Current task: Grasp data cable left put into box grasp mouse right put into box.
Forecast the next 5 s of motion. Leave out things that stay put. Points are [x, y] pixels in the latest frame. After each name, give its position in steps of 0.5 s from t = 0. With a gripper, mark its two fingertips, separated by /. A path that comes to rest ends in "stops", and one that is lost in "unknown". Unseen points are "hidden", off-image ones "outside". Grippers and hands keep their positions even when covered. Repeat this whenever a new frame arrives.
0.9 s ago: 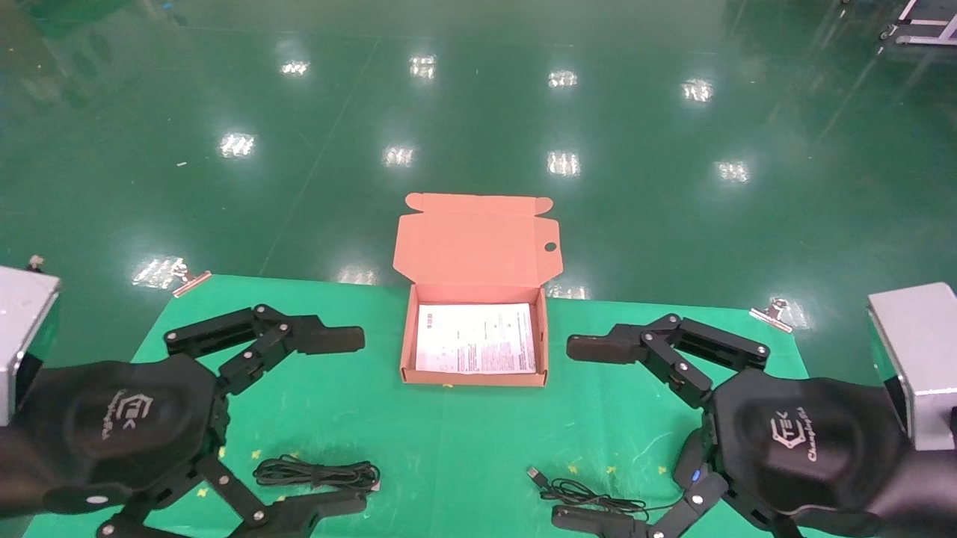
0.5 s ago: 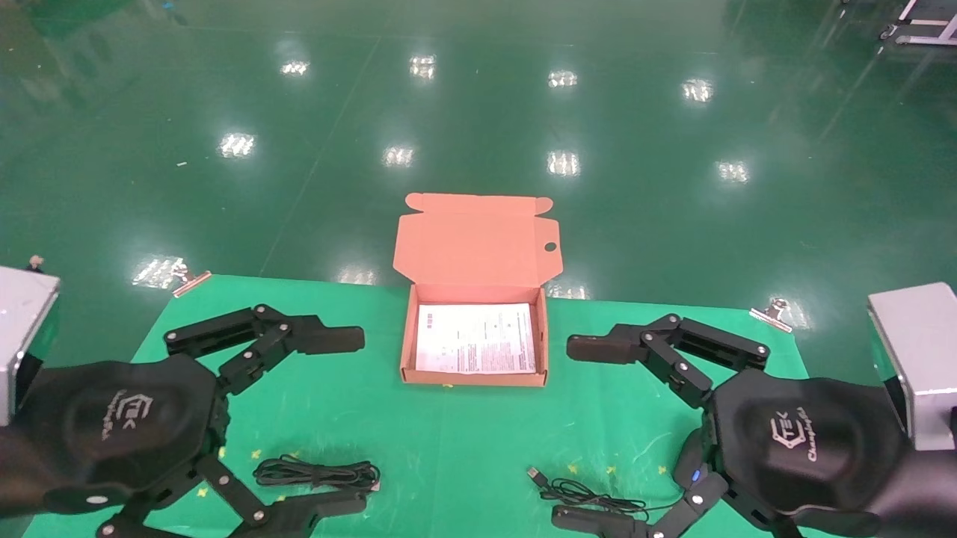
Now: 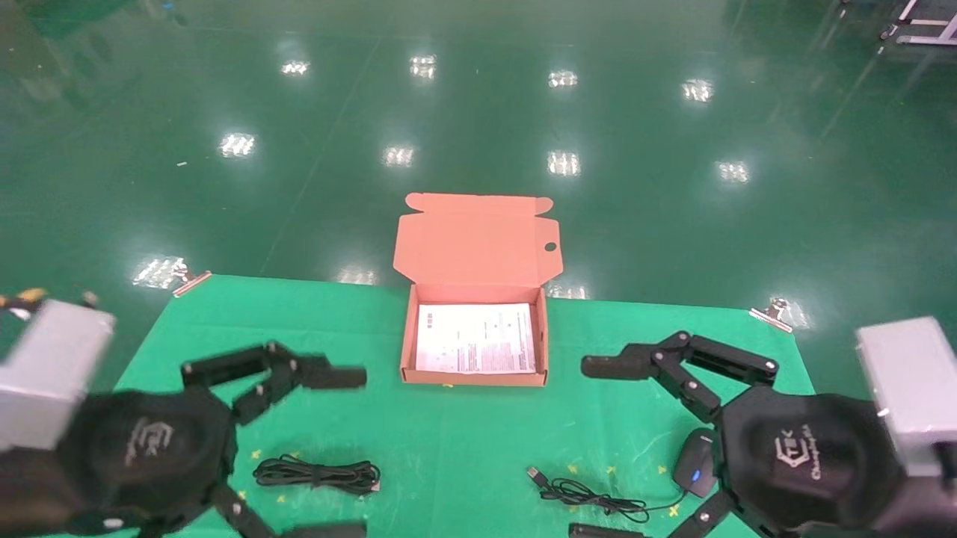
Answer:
bundled black data cable: [317, 475] [317, 475] [317, 475] [317, 475] [317, 475] [317, 475] [317, 475] [317, 475] [320, 462] [320, 460] [313, 313]
black wired mouse: [697, 462] hidden [697, 462] [697, 462] [697, 462] [697, 462] [697, 462] [697, 462] [697, 462] [697, 462] [612, 327]
robot's left gripper: [355, 537]/[361, 411] outside/[345, 494] outside/[301, 484] outside/[298, 482] [299, 519]/[304, 459] [296, 505]/[298, 448] [292, 501]/[295, 446] [296, 496]/[298, 455] [299, 484]/[300, 467] [295, 462]/[296, 454] [291, 336]/[291, 329]
robot's right gripper: [589, 525]/[590, 402] outside/[594, 469] outside/[616, 500] outside/[634, 486] outside/[607, 493] outside/[597, 489] outside/[599, 483] outside/[599, 494] [606, 528]/[600, 508] [608, 488]/[606, 481] [604, 280]/[604, 274]

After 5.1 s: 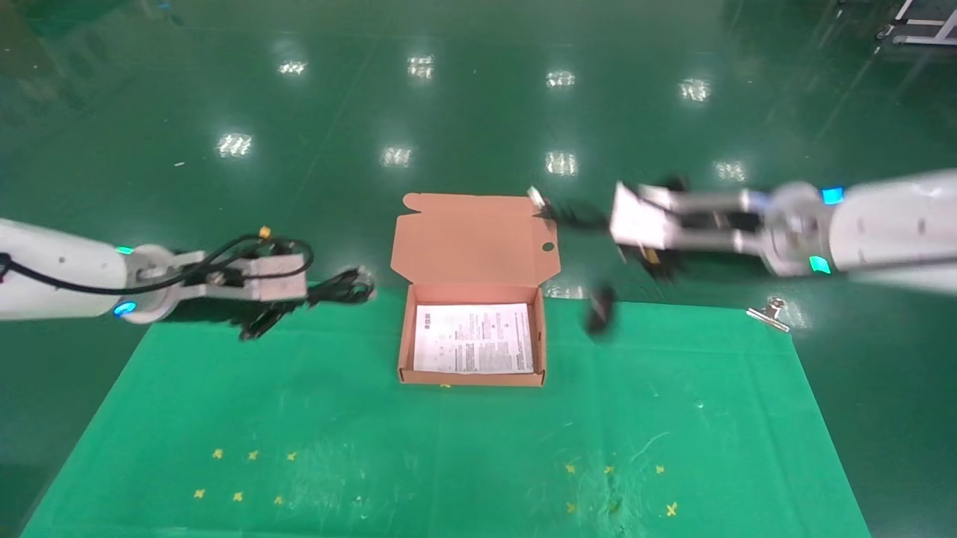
bundled black data cable: [313, 293] [330, 216] [319, 190] [291, 216] [280, 232] [290, 239] [334, 265] [399, 297] [457, 320] [459, 333] [444, 336]
black wired mouse: [601, 309] [533, 255] [486, 238] [462, 280] [440, 318] [454, 349] [458, 355] stops
robot's left gripper: [295, 320]/[295, 313] [318, 232]/[317, 224] [299, 206]/[298, 199] [260, 243]/[259, 236] [253, 251]/[252, 244] [258, 253]/[256, 246] [315, 285]/[315, 279] [390, 311]/[390, 304] [441, 326]/[442, 320] [448, 333]/[449, 325] [443, 315]/[444, 293]
robot's right gripper: [593, 254]/[593, 248] [497, 138]/[498, 132] [462, 147]/[463, 140] [438, 209]/[439, 203] [445, 277]/[447, 272] [467, 305]/[468, 300] [478, 305]/[481, 293] [538, 294]/[546, 262] [596, 292]/[611, 239] [609, 290]/[625, 230] [612, 271]/[631, 210]

